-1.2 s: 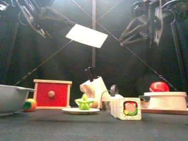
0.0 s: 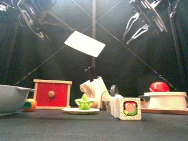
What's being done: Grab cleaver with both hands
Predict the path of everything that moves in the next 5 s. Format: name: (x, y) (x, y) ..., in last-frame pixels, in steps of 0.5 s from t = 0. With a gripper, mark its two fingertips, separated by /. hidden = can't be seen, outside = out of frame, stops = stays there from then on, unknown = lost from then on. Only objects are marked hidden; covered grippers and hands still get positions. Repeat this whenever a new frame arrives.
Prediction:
white cleaver with black handle: (82, 41) (82, 40) (87, 34) (91, 36) (91, 37) (91, 37) (92, 35) (92, 36) (93, 36) (94, 39) (96, 43)
robot's left gripper: (69, 30)/(66, 23) (69, 30)/(66, 23) (73, 28)/(71, 20) (76, 29)/(74, 21) (76, 29)/(74, 22) (76, 29)/(74, 22) (77, 28)/(75, 21) (77, 28)/(75, 21) (77, 29)/(75, 19) (78, 33)/(77, 20) (78, 35)/(77, 28)
robot's right gripper: (123, 31)/(130, 41) (134, 34)/(143, 41) (118, 28)/(120, 39) (114, 16)/(112, 30) (114, 16)/(112, 34) (111, 24)/(110, 40) (109, 30)/(109, 43) (109, 36)/(109, 38) (109, 36)/(109, 38) (110, 38)/(110, 39) (112, 40)/(112, 42)

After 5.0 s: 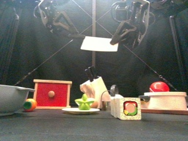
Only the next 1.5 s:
robot's left gripper: (78, 35)/(77, 28) (78, 32)/(75, 21) (78, 35)/(75, 24) (79, 39)/(77, 29)

